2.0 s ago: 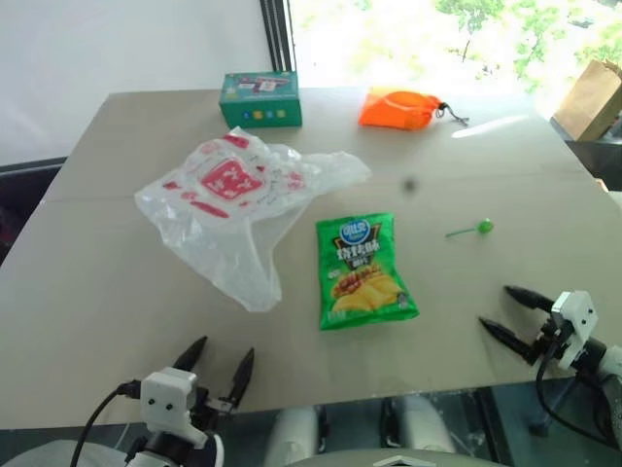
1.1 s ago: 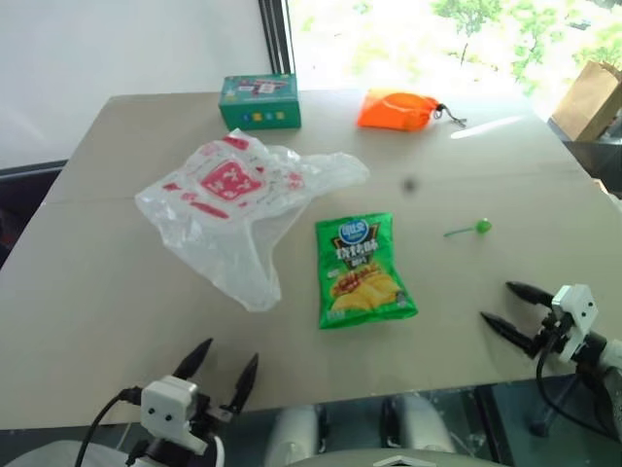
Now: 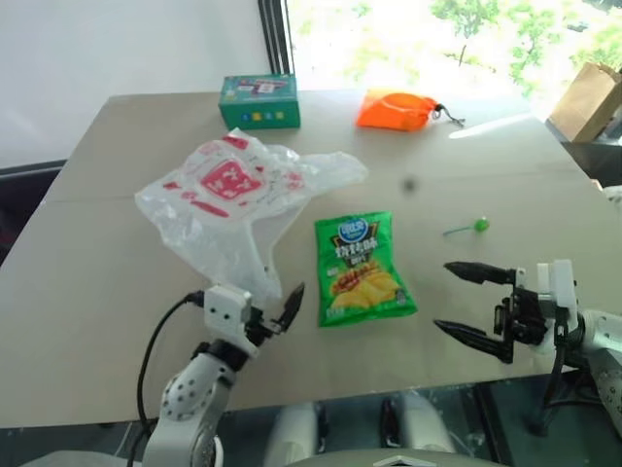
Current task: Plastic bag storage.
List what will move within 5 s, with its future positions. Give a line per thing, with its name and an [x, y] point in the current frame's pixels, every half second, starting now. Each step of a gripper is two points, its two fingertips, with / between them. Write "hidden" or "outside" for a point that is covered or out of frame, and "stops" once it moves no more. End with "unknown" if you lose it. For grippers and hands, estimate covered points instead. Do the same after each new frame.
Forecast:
white plastic bag with red print: [241, 206] [240, 211] [240, 201] [234, 202] [230, 206] [222, 206] [226, 209] [232, 216] [233, 215] [235, 213] [275, 201]
green chip packet: [362, 271] [359, 270] [354, 270] [338, 270] [295, 234] [272, 192] [254, 198] [239, 211] [238, 212] [239, 211] [278, 202]
green lollipop: [470, 227] [470, 227] [474, 228] [470, 227] [467, 225] [465, 224] [460, 222] [458, 222] [461, 222] stops
left gripper: [259, 273]/[303, 282] [273, 295]/[279, 294] [251, 272]/[258, 272] [256, 270]/[262, 269] [272, 276]/[279, 275] [291, 278]/[297, 278] [294, 281]/[301, 281] [297, 285]/[304, 285] [299, 290]/[306, 290] [300, 289]/[307, 290] [296, 270]/[304, 269]
right gripper: [433, 321]/[444, 265] [411, 296]/[428, 256] [352, 269]/[364, 257] [343, 265]/[349, 262] [300, 230]/[305, 228] [263, 190]/[267, 186] [284, 200]/[295, 186] [313, 221]/[332, 193] [344, 169]/[359, 156] [358, 164]/[363, 156] [404, 178]/[417, 170]

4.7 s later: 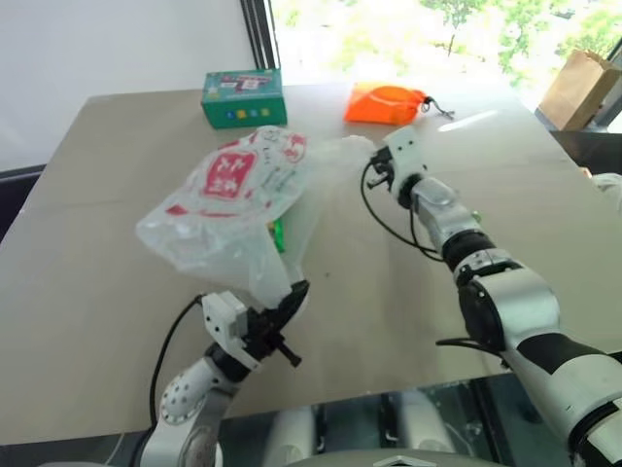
white plastic bag with red print: [247, 207] [293, 197] [339, 188] [337, 190] [336, 191] [339, 190] [336, 186] stops
green chip packet: [249, 207] [298, 198] [347, 190] [345, 191] [343, 192] [346, 190] [344, 186] [344, 186] [347, 188] [350, 191] [352, 193]
green lollipop: [461, 222] [465, 223] [469, 225] [467, 220] [464, 214] hidden hidden hidden [422, 220] hidden hidden
left gripper: [302, 281]/[309, 282] [293, 262]/[300, 261] [283, 242]/[292, 239] [283, 248]/[291, 245] [283, 252]/[291, 249] [283, 244]/[291, 241] [283, 229]/[290, 226] [285, 228]/[292, 225] [288, 234]/[295, 232] [295, 239]/[302, 238] [294, 240]/[300, 238]
right gripper: [370, 159]/[375, 154] [427, 192]/[446, 180] [484, 225]/[516, 207] [476, 228]/[495, 218] [468, 226]/[474, 221] [431, 230]/[437, 223] [414, 219]/[425, 210] [414, 220]/[423, 214] [400, 215]/[405, 210] [334, 179]/[340, 171] [378, 210]/[397, 191]

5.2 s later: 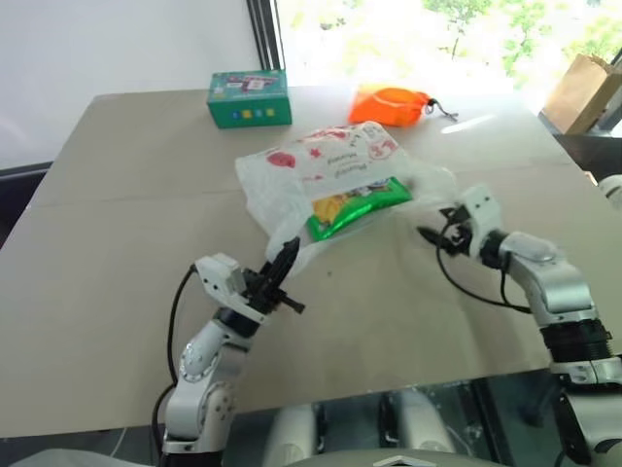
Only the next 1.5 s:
white plastic bag with red print: [331, 187] [333, 187] [339, 125] [353, 106]
green chip packet: [351, 195] [353, 195] [343, 153] [349, 147]
left gripper: [292, 240]/[298, 237] [283, 244]/[290, 242] [235, 110]/[243, 109] [227, 77]/[234, 76]
right gripper: [417, 228]/[438, 210] [429, 204]/[454, 192] [463, 88]/[473, 82] [486, 77]/[493, 73]

